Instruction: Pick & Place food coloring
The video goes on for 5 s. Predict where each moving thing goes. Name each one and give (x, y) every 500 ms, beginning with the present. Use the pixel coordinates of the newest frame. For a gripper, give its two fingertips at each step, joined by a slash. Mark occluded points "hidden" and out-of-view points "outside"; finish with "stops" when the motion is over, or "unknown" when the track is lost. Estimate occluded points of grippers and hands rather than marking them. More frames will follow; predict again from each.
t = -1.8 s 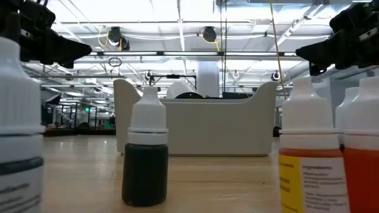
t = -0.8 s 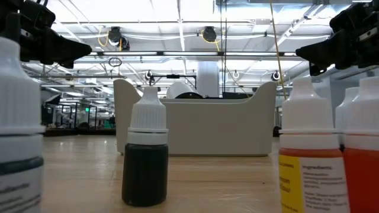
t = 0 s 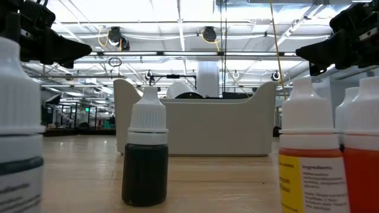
robot's right gripper: (301, 64)/(301, 64) (301, 64)/(301, 64) (301, 64)/(301, 64) (301, 64)/(301, 64) (301, 64)/(301, 64) (301, 64)/(301, 64) (301, 64)/(301, 64) (301, 31)/(301, 31) outside outside outside

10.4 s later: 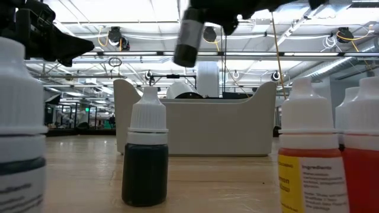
black-capped food coloring bottle: (191, 33) (160, 52) (151, 81) (149, 111) stops
white-capped dark bottle with white label: (21, 133) (20, 133) (19, 133) (18, 133) (18, 133) (18, 133) (18, 133) (18, 133) (16, 133) stops
robot's right gripper: (184, 0)/(184, 9) (146, 23)/(149, 30) (143, 69)/(148, 73) (140, 91)/(145, 93) (137, 91)/(143, 94) (135, 88)/(142, 91) (146, 47)/(152, 55) outside (255, 3)/(254, 3) (290, 11)/(290, 11) (301, 21)/(301, 21)

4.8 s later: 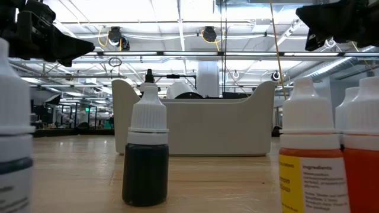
robot's right gripper: (300, 12)/(300, 12) (301, 25)/(301, 25) (301, 33)/(301, 33) outside outside outside outside outside outside outside outside

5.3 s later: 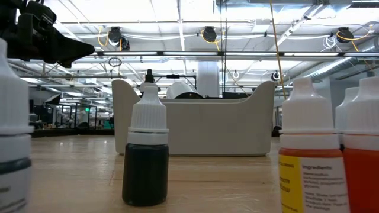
purple food coloring bottle: hidden hidden (305, 8) (225, 7) (179, 36) (152, 66) (144, 92) (139, 106) stops
white plastic bin: (193, 123) (193, 123) (193, 123) (193, 123) (193, 123) (193, 123) (193, 123) (186, 123) stops
white-capped dark bottle with white label: (12, 133) (12, 133) (12, 133) (14, 133) (9, 137) (7, 140) stops
robot's right gripper: outside outside outside outside (166, 2)/(167, 13) (132, 33)/(138, 41) (130, 66)/(136, 71) (122, 94)/(129, 97) (121, 99)/(130, 102) (126, 66)/(136, 72) outside

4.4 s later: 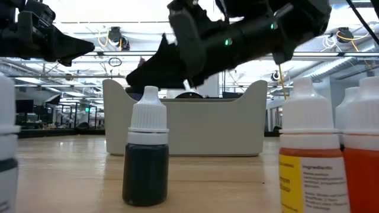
robot's left gripper: (96, 48)/(95, 47) (96, 48)/(95, 47) (96, 49)/(95, 48) (96, 50)/(95, 49) (96, 51)/(95, 49) (96, 52)/(95, 51) (96, 52)/(95, 51) (96, 42)/(94, 40) (126, 16)/(124, 13) outside outside
robot's right gripper: (124, 80)/(135, 84) outside outside outside (295, 19)/(295, 19) (298, 33)/(298, 33) stops

